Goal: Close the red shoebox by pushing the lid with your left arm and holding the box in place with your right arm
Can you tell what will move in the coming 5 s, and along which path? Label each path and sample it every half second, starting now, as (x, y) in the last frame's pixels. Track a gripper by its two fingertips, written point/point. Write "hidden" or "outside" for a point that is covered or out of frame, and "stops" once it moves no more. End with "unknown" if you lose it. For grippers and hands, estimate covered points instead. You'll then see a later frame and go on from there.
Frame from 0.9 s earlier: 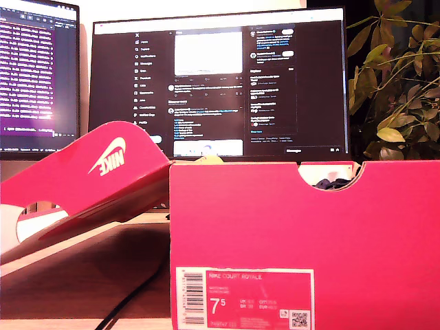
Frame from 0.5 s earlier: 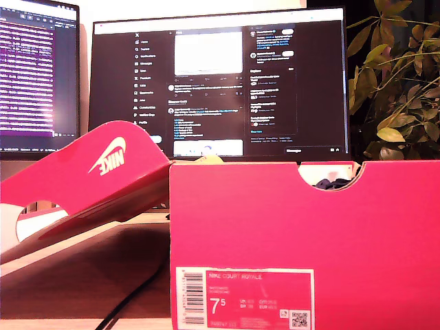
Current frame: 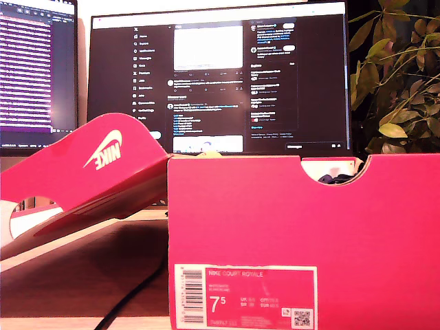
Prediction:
red Nike shoebox: (263, 228) (263, 228) (263, 228) (263, 228) (263, 228) (265, 227) (272, 223) (265, 216) (265, 210) (271, 210) (273, 211)
right gripper: outside outside outside outside outside outside outside (421, 208)/(432, 212) (407, 205)/(418, 209) (398, 196)/(410, 200) (402, 164)/(414, 168)

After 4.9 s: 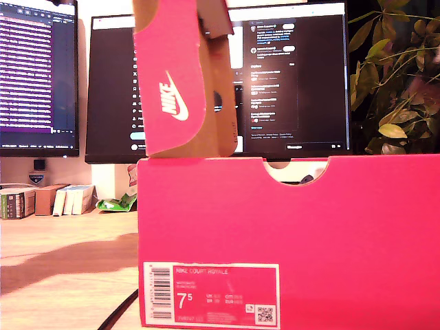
red Nike shoebox: (269, 210) (288, 215) (291, 233) (290, 241) (290, 241) (290, 241) (290, 241) (290, 241) (290, 241) (290, 241) (291, 245)
left gripper: outside (197, 9)/(192, 5) (185, 31)/(180, 25) (153, 65)/(149, 57) (98, 63)/(96, 56) (58, 40)/(58, 33) (37, 80)/(36, 75) outside outside outside outside
right gripper: (402, 164)/(414, 168) outside (366, 124)/(373, 126) (364, 145)/(372, 148) (371, 112)/(378, 113) (398, 62)/(405, 63) outside outside outside outside outside

